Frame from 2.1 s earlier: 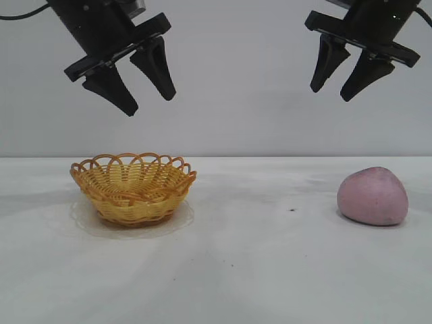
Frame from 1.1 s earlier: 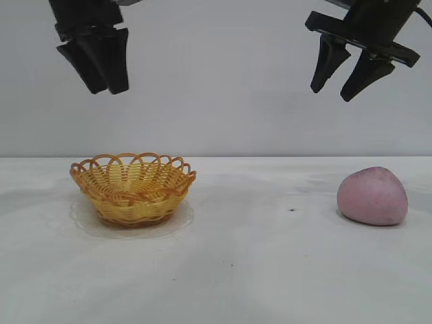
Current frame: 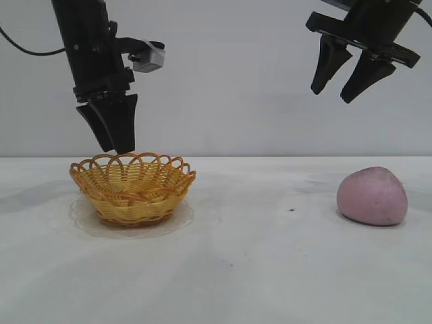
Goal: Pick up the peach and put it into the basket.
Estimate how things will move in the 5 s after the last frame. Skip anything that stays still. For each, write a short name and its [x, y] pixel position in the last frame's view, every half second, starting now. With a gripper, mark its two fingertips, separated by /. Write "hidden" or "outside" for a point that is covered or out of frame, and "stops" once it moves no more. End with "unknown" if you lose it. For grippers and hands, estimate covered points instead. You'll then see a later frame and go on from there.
yellow wicker basket: [133, 189] [135, 188] [146, 176] [176, 135] [202, 106] [199, 121] [218, 153] [217, 177] [215, 190] stops
robot's left gripper: [116, 154]/[125, 156] [120, 181]/[126, 183] [127, 169]/[127, 169] [135, 113]/[135, 113] [151, 104]/[151, 104] [145, 101]/[145, 101] [159, 157]/[159, 157] [157, 185]/[157, 185] [148, 192]/[164, 182] [133, 183]/[161, 169] [67, 128]/[88, 125]

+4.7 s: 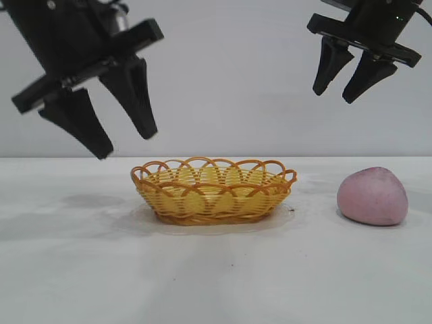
robot's left gripper: [120, 158]/[146, 146] [43, 111]/[62, 111] outside outside outside stops
robot's right gripper: [318, 98]/[339, 104] [318, 98]/[339, 105] [318, 99]/[339, 105] [319, 100]/[340, 107] [319, 101]/[340, 108] [320, 102]/[341, 108] [322, 103]/[343, 109] [323, 104]/[344, 109] [324, 104]/[345, 109] [340, 94]/[361, 98] [380, 82]/[406, 89]

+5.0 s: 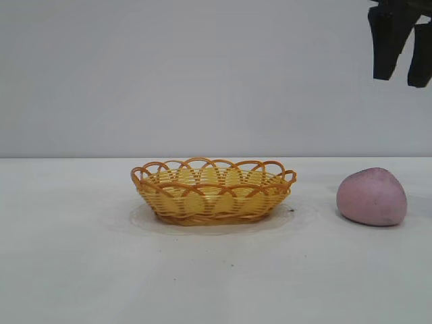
pink peach: [373, 196] [374, 197] [375, 198] [379, 197] [332, 134] [268, 86] [227, 143] [223, 178] [222, 182] stops
robot's right gripper: [382, 83]/[409, 89] [362, 107]/[393, 111] [370, 175]/[397, 176] [395, 196]/[395, 196] [349, 111]/[349, 111] [270, 72]/[270, 72] [226, 138]/[226, 138] [223, 164]/[237, 164] [222, 149]/[243, 149] [303, 117]/[324, 116] [394, 114]/[417, 114]

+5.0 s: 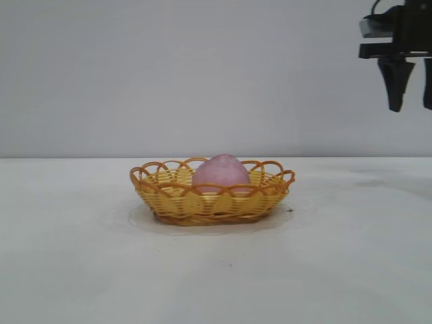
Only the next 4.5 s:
robot's right gripper: [399, 114]/[422, 114] [425, 60]/outside outside outside stops

